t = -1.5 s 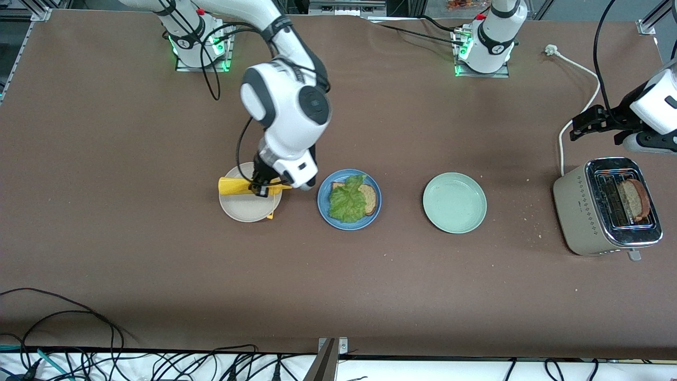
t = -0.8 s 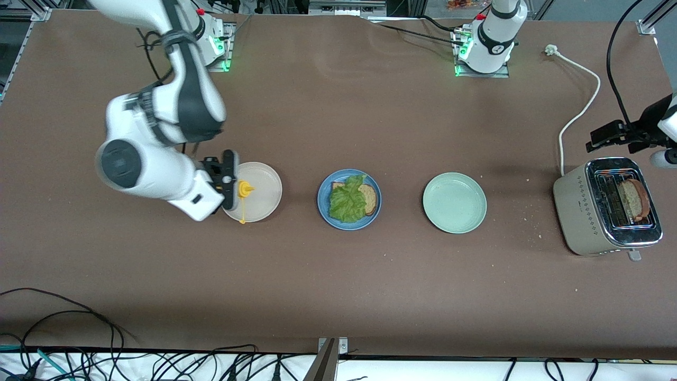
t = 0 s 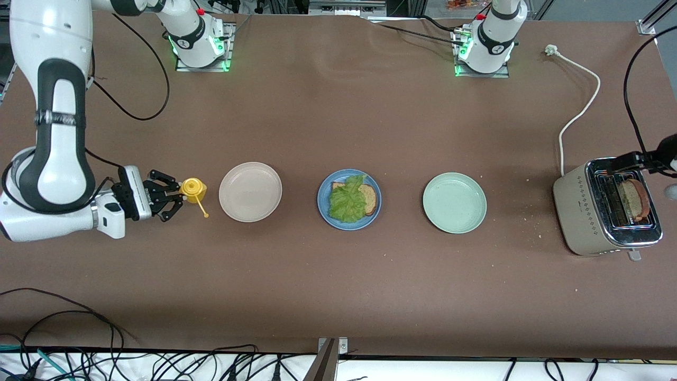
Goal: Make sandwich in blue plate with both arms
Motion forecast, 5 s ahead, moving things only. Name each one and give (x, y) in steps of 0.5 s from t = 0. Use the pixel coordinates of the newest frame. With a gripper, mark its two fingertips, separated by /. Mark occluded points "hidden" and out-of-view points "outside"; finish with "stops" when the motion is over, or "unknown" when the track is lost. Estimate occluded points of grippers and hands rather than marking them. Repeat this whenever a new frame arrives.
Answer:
slice of brown bread: (633, 199) (633, 199) (633, 199) (633, 199) (636, 199) (649, 195) (656, 186) (603, 195) (530, 200) (447, 190) (377, 184)
robot's left gripper: (609, 172)/(648, 170) (620, 185)/(657, 185) (619, 189)/(654, 189) (624, 190)/(642, 190) (636, 191)/(641, 191) (666, 178)/(670, 178) outside (627, 177)/(631, 178) (546, 185)/(549, 186) (460, 177)/(462, 178) (387, 174)/(389, 174)
robot's right gripper: (194, 192)/(193, 187) (194, 193)/(193, 189) (195, 196)/(192, 187) (187, 208)/(179, 181) (148, 207)/(142, 177) (123, 206)/(119, 172) (113, 204)/(119, 172) (85, 172)/(110, 150) (76, 146)/(113, 136) (56, 130)/(97, 125) (60, 133)/(102, 133)

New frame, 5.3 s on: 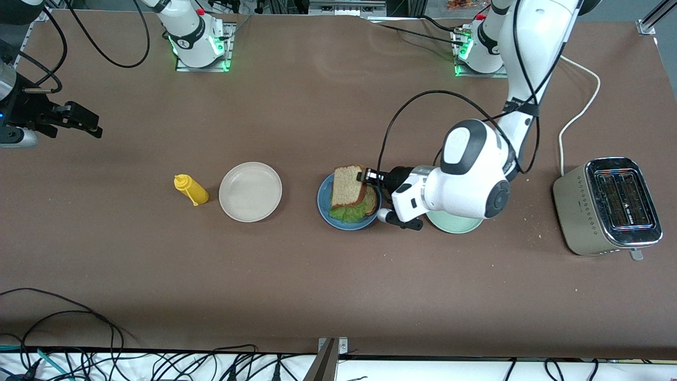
robot's left gripper: (358, 175)/(361, 176) (347, 172)/(350, 173) (349, 174)/(351, 175) (361, 179)/(368, 180) (366, 182)/(378, 184) (389, 195)/(409, 195) (421, 195)/(444, 197) (475, 192)/(505, 198) (520, 165)/(557, 171) (547, 136)/(591, 141) (553, 124)/(597, 127)

